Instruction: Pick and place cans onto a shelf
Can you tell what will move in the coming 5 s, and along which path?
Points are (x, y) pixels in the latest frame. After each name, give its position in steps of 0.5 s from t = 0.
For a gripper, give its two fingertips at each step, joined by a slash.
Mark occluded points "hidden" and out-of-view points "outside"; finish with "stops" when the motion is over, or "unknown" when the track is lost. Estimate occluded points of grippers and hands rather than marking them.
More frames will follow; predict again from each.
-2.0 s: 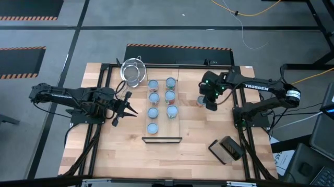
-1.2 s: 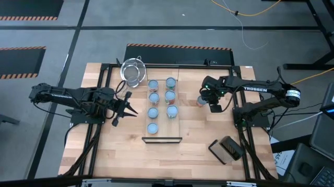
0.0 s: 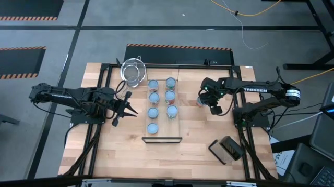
small can with silver lid: (201, 101) (201, 101) (201, 101) (198, 101) (189, 111) (179, 121) (173, 127) stops
robot's right gripper: (205, 105)/(205, 103) (205, 105)/(205, 103) (205, 106)/(205, 104) (200, 106)/(200, 106) (188, 114)/(188, 114) (177, 125)/(177, 125) (174, 131)/(174, 130) (173, 131)/(173, 130) (173, 132)/(173, 131) stops

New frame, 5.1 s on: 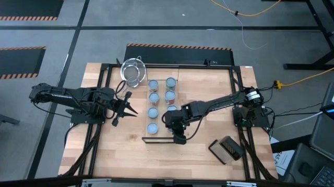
robot's left gripper: (138, 114)/(137, 116) (138, 114)/(137, 116) (138, 114)/(137, 116) (138, 114)/(137, 116) (138, 114)/(137, 116) (138, 114)/(137, 116) (138, 114)/(137, 116) (138, 114)/(137, 116) (144, 94)/(144, 96) (124, 84)/(124, 86) (122, 95)/(122, 97)
robot's right gripper: (173, 134)/(173, 132) (178, 124)/(178, 122) (193, 112)/(192, 109) (205, 112)/(205, 109) (209, 111)/(209, 108) (215, 104)/(215, 102) (213, 106)/(213, 104) (210, 105)/(210, 103) stops

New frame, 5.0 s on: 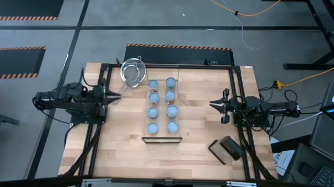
robot's left gripper: (122, 95)/(122, 97) (128, 102)/(128, 104) (131, 106)/(131, 108) (133, 106)/(133, 108) stops

